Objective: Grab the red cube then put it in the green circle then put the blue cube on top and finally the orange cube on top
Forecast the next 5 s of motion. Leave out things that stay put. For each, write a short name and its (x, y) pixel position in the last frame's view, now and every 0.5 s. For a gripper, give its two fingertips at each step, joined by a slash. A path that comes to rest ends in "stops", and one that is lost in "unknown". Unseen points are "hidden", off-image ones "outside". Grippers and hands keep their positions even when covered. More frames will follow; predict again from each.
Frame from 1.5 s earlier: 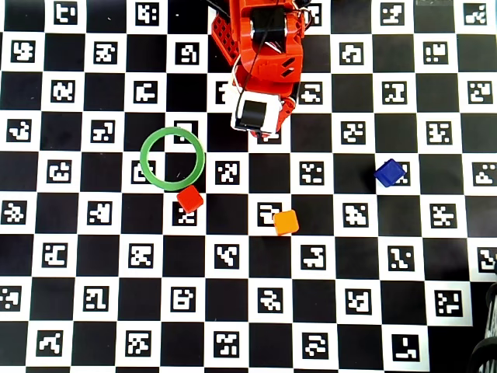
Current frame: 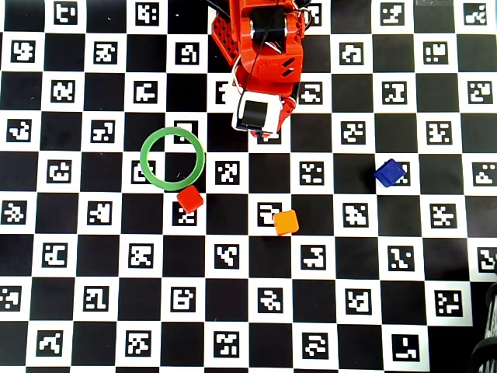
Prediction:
red robot gripper: (262, 135)/(257, 134) (260, 137)/(256, 135) (259, 139)/(255, 136) (249, 161)/(245, 146) (206, 212)/(209, 172) (186, 228)/(190, 185) (186, 236)/(188, 190) (197, 235)/(186, 190) (206, 233)/(185, 189) (212, 234)/(184, 189) (205, 225)/(184, 189)

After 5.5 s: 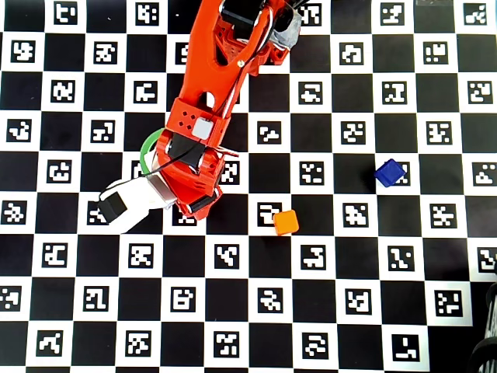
red robot gripper: (197, 213)/(184, 190) (189, 197)/(184, 174) (175, 167)/(177, 143) (179, 163)/(180, 139) (172, 168)/(173, 145) (172, 168)/(172, 144) (172, 168)/(172, 144) (167, 183)/(170, 140) (199, 192)/(203, 148) (312, 204)/(310, 158) (394, 196)/(383, 152)

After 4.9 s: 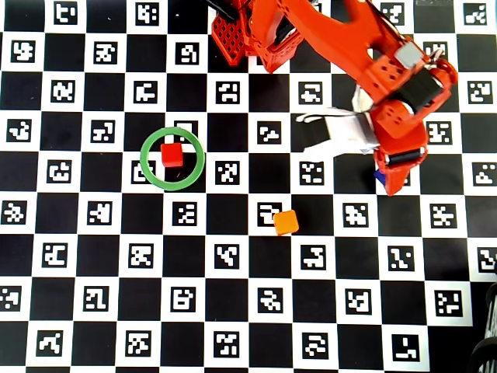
red robot gripper: (391, 194)/(381, 151) (407, 201)/(394, 157) (403, 207)/(390, 162) (400, 210)/(386, 165) (410, 207)/(384, 166) (405, 194)/(383, 166) (396, 184)/(378, 164) (333, 200)/(323, 178) (219, 193)/(219, 170) (161, 171)/(164, 147) (172, 166)/(172, 141)

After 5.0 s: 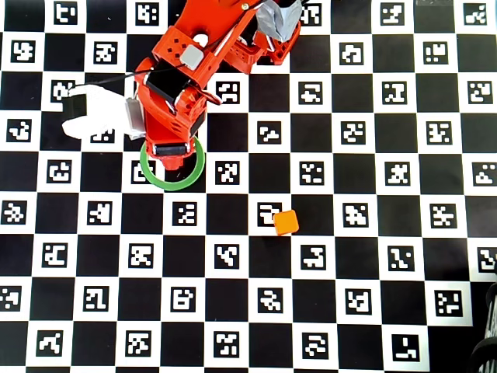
red robot gripper: (172, 166)/(172, 141) (175, 166)/(171, 141) (175, 166)/(170, 141) (176, 171)/(171, 140) (178, 178)/(173, 138) (200, 192)/(200, 146) (260, 222)/(259, 177) (294, 243)/(292, 198) (291, 252)/(287, 207) (291, 256)/(284, 212) (292, 247)/(283, 211)

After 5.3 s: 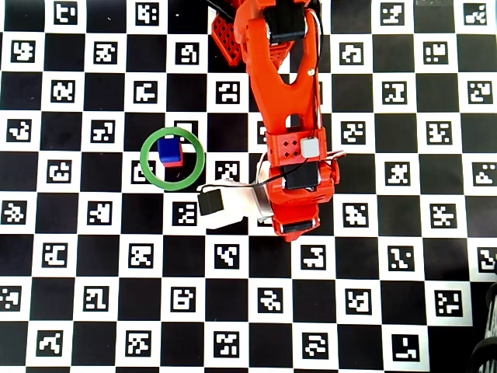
red robot gripper: (290, 236)/(283, 211) (253, 223)/(252, 198) (213, 203)/(216, 179) (169, 167)/(171, 142) (170, 161)/(169, 135) (169, 162)/(165, 135) (168, 162)/(165, 136) (166, 170)/(165, 134) (164, 179)/(164, 131) (205, 206)/(209, 157) (271, 195)/(264, 176)

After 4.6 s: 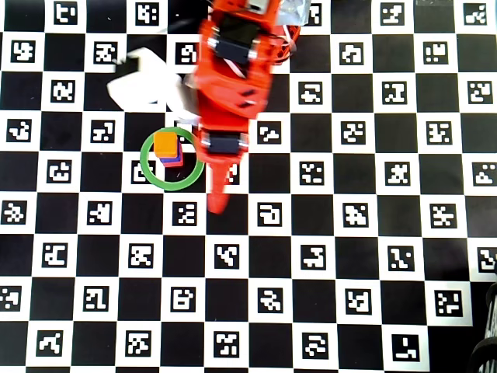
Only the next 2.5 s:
red robot gripper: (216, 212)/(220, 164) (285, 191)/(275, 180) (274, 165)/(268, 164) (270, 154)/(264, 154) (265, 144)/(260, 143) (262, 136)/(257, 135)

